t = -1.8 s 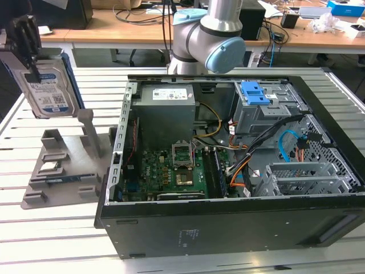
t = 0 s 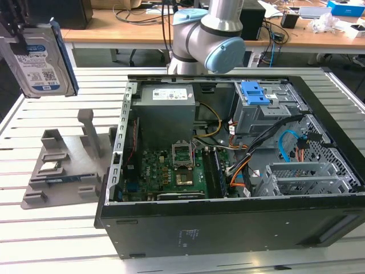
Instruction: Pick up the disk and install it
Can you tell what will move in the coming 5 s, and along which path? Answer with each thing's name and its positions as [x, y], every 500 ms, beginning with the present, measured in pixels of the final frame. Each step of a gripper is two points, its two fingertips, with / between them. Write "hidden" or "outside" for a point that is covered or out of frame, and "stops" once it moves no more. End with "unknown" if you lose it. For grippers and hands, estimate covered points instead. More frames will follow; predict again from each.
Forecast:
hard disk in blue caddy: [39, 63] [36, 55] [32, 47] [29, 38] [26, 31] [23, 25] [20, 18] [20, 17] [27, 17] [37, 17] [49, 17]
gripper: [28, 46]/[23, 54] [25, 40]/[20, 47] [21, 30]/[16, 36] [16, 19]/[11, 25] [12, 9]/[6, 15] outside/[2, 4] outside/[0, 1] outside/[1, 1] outside/[9, 1] outside/[19, 1] outside/[35, 2]

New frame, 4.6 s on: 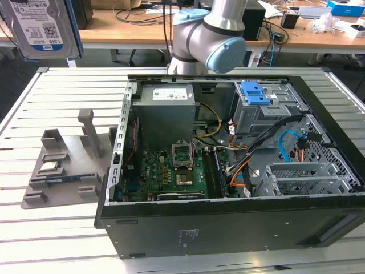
hard disk in blue caddy: [39, 17] [51, 17] [61, 17] [73, 17] [87, 17] [100, 17] [113, 17] [127, 18] [127, 19] [128, 22] [128, 24]
gripper: outside/[22, 1] outside/[37, 2] outside/[49, 2] outside/[61, 2] outside/[78, 2] outside/[90, 3] outside/[107, 3] outside/[121, 3] outside/[123, 5] [123, 1]/[123, 7] [123, 4]/[123, 10]

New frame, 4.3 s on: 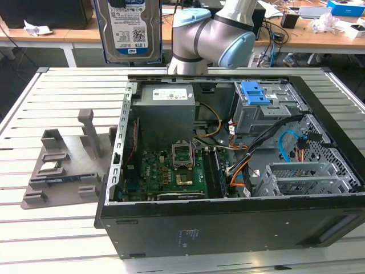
hard disk in blue caddy: [128, 21] [128, 23] [128, 26] [128, 28] [128, 31] [127, 34] [127, 38] [127, 40] [127, 43] [127, 46] [127, 49]
gripper: [123, 0]/[123, 6] [123, 3]/[123, 9] [124, 5]/[123, 11] [124, 8]/[123, 14] [124, 10]/[123, 17] [124, 12]/[123, 20] [124, 16]/[124, 24] [124, 19]/[124, 26] [124, 21]/[124, 29] [124, 23]/[124, 32] [124, 26]/[124, 35]

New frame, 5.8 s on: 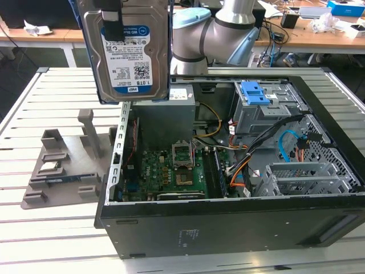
hard disk in blue caddy: [127, 53] [127, 56] [127, 59] [127, 61] [127, 63] [127, 68] [127, 73] [127, 78] [127, 83] [127, 90] [127, 96]
gripper: [124, 31]/[124, 40] [124, 34]/[124, 44] [125, 36]/[124, 46] [125, 38]/[125, 49] [126, 40]/[125, 51] [126, 44]/[126, 55] [126, 49]/[126, 61] [126, 55]/[126, 68] [126, 61]/[126, 75] [127, 66]/[126, 81] [127, 72]/[127, 87]

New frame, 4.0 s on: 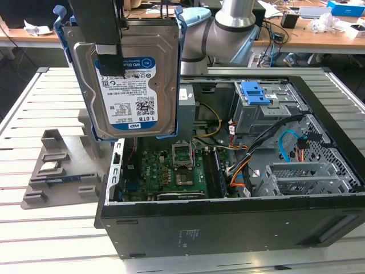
hard disk in blue caddy: [127, 83] [127, 90] [127, 96] [126, 103] [126, 109] [126, 114] [126, 117] [126, 121] [126, 125] [144, 125] [167, 124]
gripper: [126, 61]/[126, 75] [127, 66]/[126, 81] [127, 72]/[127, 87] [127, 79]/[127, 95] [127, 84]/[126, 102] [127, 90]/[127, 109] [127, 96]/[127, 116] [127, 100]/[127, 121] [128, 100]/[128, 121] [147, 99]/[149, 120] [168, 99]/[172, 120]

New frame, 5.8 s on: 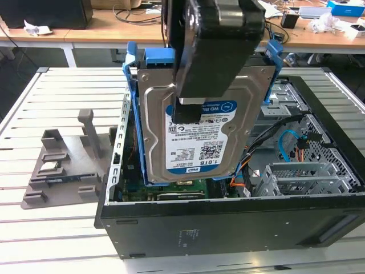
hard disk in blue caddy: [198, 123] [212, 123] [229, 122] [248, 122] [265, 122] [279, 121] [292, 121] [305, 121] [318, 121] [331, 121] [344, 121]
gripper: [196, 99]/[202, 119] [209, 98]/[217, 118] [224, 98]/[233, 118] [239, 98]/[249, 118] [256, 98]/[267, 117] [274, 97]/[287, 117] [284, 97]/[298, 116] [298, 97]/[313, 116] [311, 97]/[327, 116] [325, 97]/[341, 115] [340, 97]/[357, 115]

